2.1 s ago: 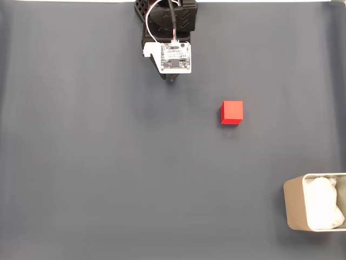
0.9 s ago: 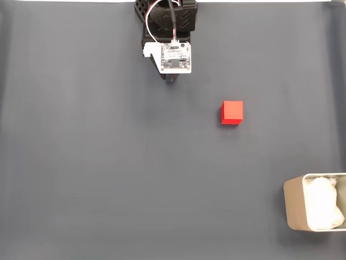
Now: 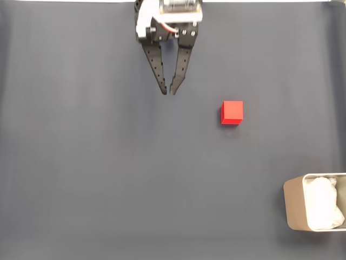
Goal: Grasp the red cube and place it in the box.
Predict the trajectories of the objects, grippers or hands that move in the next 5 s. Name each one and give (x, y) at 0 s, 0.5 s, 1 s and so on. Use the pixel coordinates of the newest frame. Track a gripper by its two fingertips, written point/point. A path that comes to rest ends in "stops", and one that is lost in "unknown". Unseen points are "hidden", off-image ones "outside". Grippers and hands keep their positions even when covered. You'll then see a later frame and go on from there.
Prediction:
gripper: (195, 98)/(195, 98) (194, 91)/(195, 91) (221, 94)/(221, 94) (246, 82)/(247, 82) (242, 83)/(252, 76) (239, 86)/(263, 71) (236, 94)/(263, 77) (234, 100)/(262, 83) (233, 106)/(263, 88) (233, 109)/(262, 92) (232, 111)/(262, 94)

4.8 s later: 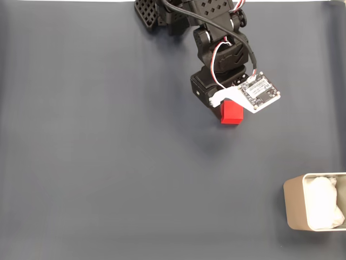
red cube: (232, 113) (232, 113) (238, 112) (244, 112) (249, 110) (251, 111) (251, 112) (261, 117) (280, 129) (307, 152) (325, 170)
gripper: (232, 110)/(262, 93) (232, 110)/(262, 93) (237, 108)/(267, 91) (246, 112)/(276, 93) (249, 110)/(279, 90) (251, 112)/(265, 101) (252, 112)/(263, 104) (255, 114)/(267, 106) (285, 129)/(298, 120) (312, 151)/(328, 141) (333, 168)/outside

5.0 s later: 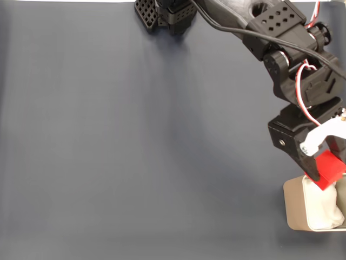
red cube: (325, 170) (335, 184) (336, 188) (336, 192) (336, 196) (326, 197) (315, 198) stops
gripper: (333, 168)/outside (345, 182)/outside outside outside outside outside outside outside outside (274, 207)/(274, 207) (206, 130)/(206, 130)

